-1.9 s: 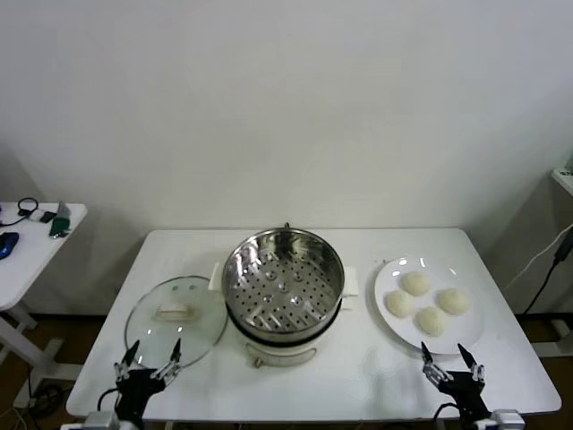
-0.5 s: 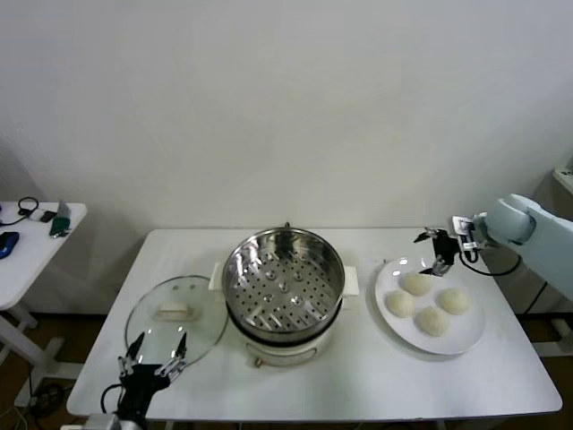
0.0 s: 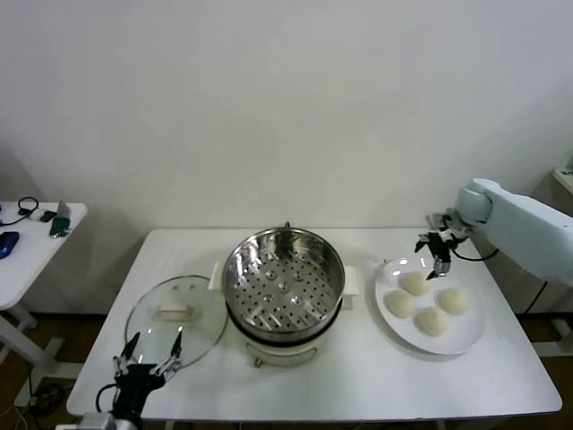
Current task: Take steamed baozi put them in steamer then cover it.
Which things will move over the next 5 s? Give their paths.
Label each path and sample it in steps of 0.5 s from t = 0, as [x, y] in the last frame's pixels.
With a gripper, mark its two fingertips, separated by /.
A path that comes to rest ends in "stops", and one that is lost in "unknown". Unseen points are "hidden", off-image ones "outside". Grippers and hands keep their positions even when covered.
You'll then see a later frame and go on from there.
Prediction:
white baozi: [415, 284] [414, 283] [413, 282] [408, 258] [382, 244] [324, 248] [289, 252] [287, 257] [285, 261] stops
robot's right gripper: [415, 258]/[426, 285] [412, 271]/[422, 297] [413, 272]/[421, 293] [409, 253]/[420, 274] [346, 203]/[367, 222] [284, 240]/[312, 252] [277, 258]/[303, 267] [275, 261]/[299, 269] [286, 244]/[318, 259] [376, 229]/[397, 259] [413, 268]/[423, 299]

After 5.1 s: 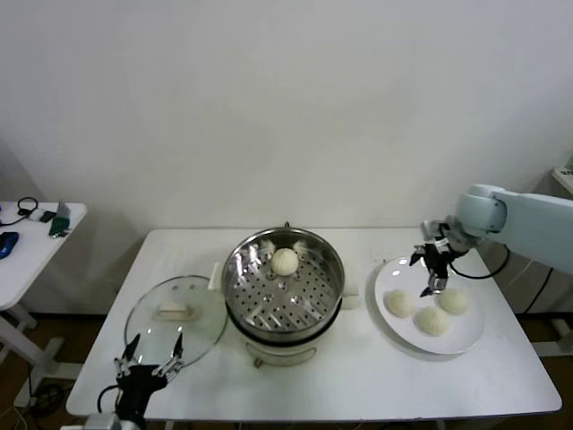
white baozi: [399, 303] [399, 303] [398, 302] [369, 267] [339, 232] [277, 255] [256, 278] [253, 282] stops
robot's right gripper: [412, 273]/[421, 304] [401, 287]/[407, 316] [398, 292]/[403, 316] [394, 256]/[401, 279] [324, 220]/[334, 246] [263, 254]/[273, 280] [252, 269]/[262, 294] [248, 265]/[262, 295] [334, 239]/[351, 270] [426, 276]/[441, 309] [438, 300]/[451, 332]

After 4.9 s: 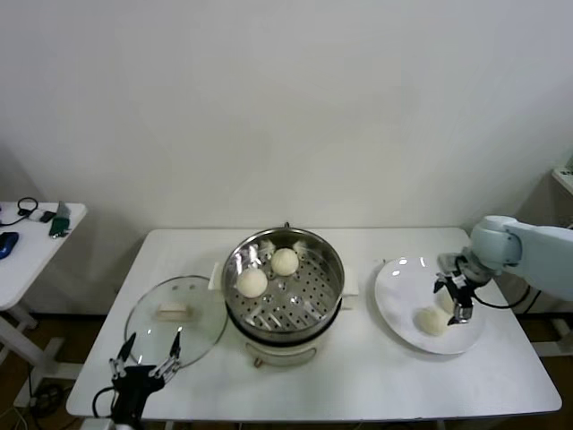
white baozi: [432, 321] [432, 320] [422, 301] [398, 254] [331, 276] [286, 300] [280, 315] stops
robot's right gripper: [438, 297]/[451, 329] [434, 308]/[444, 339] [430, 305]/[437, 327] [384, 233]/[399, 255] [300, 251]/[327, 264] [275, 306]/[302, 312] [263, 308]/[300, 315] [314, 251]/[347, 270] [420, 243]/[441, 272] [455, 270]/[470, 300] [454, 285]/[467, 314]

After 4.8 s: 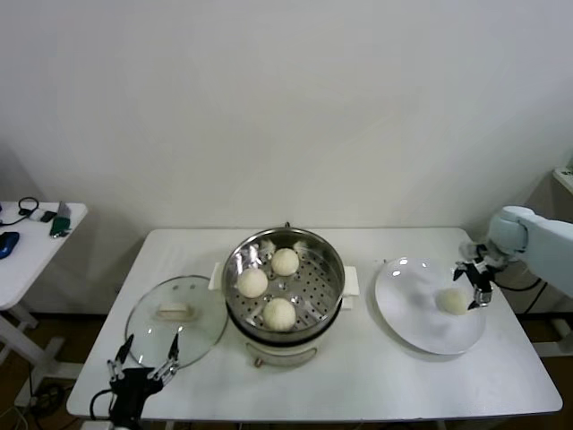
white baozi: [454, 301] [452, 294] [450, 286] [407, 235] [353, 250] [315, 276] [312, 285] stops
robot's left gripper: [133, 337]/[175, 336] [133, 338]/[176, 337] [134, 337]/[177, 335] [134, 332]/[177, 330] [131, 331]/[174, 329] [128, 330]/[172, 329] [129, 329]/[172, 327] [129, 330]/[172, 328] [126, 320]/[169, 318] [128, 304]/[172, 305] [112, 304]/[156, 313]
robot's right gripper: [457, 283]/[470, 313] [453, 289]/[462, 314] [451, 282]/[458, 302] [400, 220]/[408, 242] [331, 237]/[340, 262] [315, 267]/[324, 291] [311, 271]/[321, 296] [313, 235]/[322, 269] [348, 174]/[333, 203] [401, 193]/[374, 208] [463, 289]/[430, 293]

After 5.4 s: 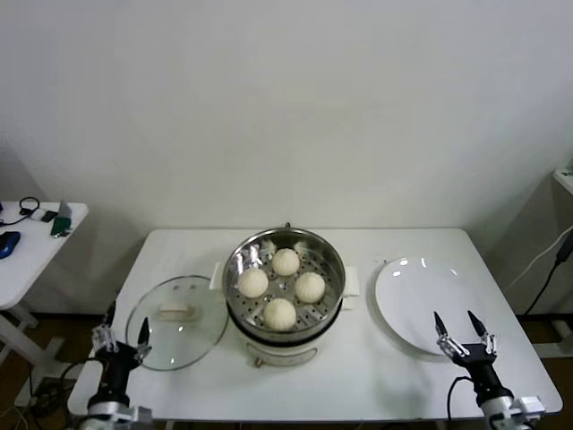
glass lid with white handle: [176, 322] [176, 322] [176, 322] [176, 322] [176, 322] [167, 321] [134, 291] [166, 254] [232, 251] [283, 262] [289, 274]
robot's left gripper: [113, 304]/[145, 319] [147, 310]/[161, 328] [161, 300]/[170, 318] [164, 290]/[170, 308] [169, 295]/[172, 303] [162, 296]/[163, 298] [122, 268]/[123, 270] [144, 226]/[146, 228] [214, 218]/[216, 221] [269, 226]/[270, 228] [282, 243]/[283, 245]
robot's right gripper: [472, 314]/[438, 314] [463, 328]/[429, 325] [463, 334]/[428, 330] [466, 335]/[430, 330] [465, 336]/[429, 331] [466, 335]/[430, 330] [467, 333]/[430, 328] [459, 331]/[423, 328] [457, 336]/[420, 333] [462, 342]/[426, 337] [462, 341]/[426, 337]

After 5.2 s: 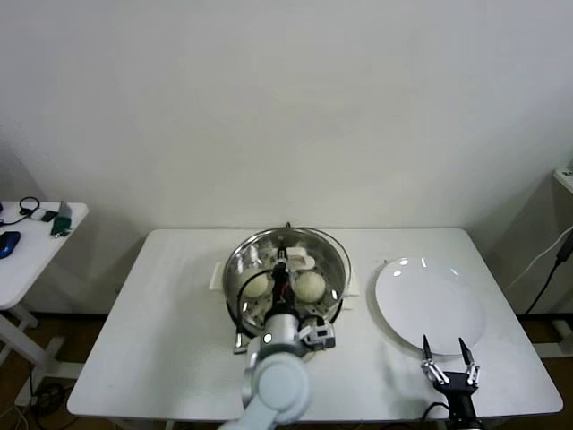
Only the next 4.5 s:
robot's left gripper: [281, 245]/[282, 248] [275, 247]/[275, 249] [272, 250]/[273, 252] [278, 243]/[280, 254] [269, 241]/[277, 267] [239, 252]/[263, 277] [154, 278]/[195, 288] [138, 314]/[177, 316] [148, 329]/[185, 330] [150, 330]/[187, 331]

